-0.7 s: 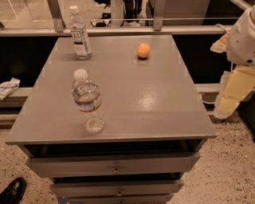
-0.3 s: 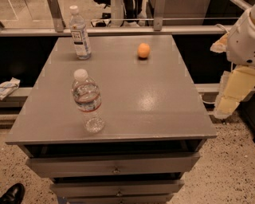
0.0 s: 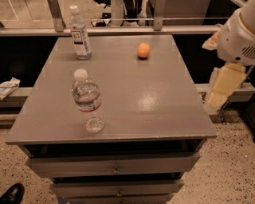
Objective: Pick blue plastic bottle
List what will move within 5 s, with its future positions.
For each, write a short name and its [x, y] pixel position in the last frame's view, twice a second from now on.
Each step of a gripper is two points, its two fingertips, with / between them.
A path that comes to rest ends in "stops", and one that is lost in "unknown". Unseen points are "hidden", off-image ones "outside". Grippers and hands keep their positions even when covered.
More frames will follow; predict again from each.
robot gripper: [210, 111]/[207, 104] [176, 95]/[175, 88] [150, 82]/[150, 76] [128, 71]/[128, 65] [116, 63]/[117, 58] [101, 55]/[103, 49] [88, 47]/[90, 41] [75, 42]/[79, 35] [64, 43]/[70, 34] [65, 39]/[69, 34] [73, 36]/[76, 31]

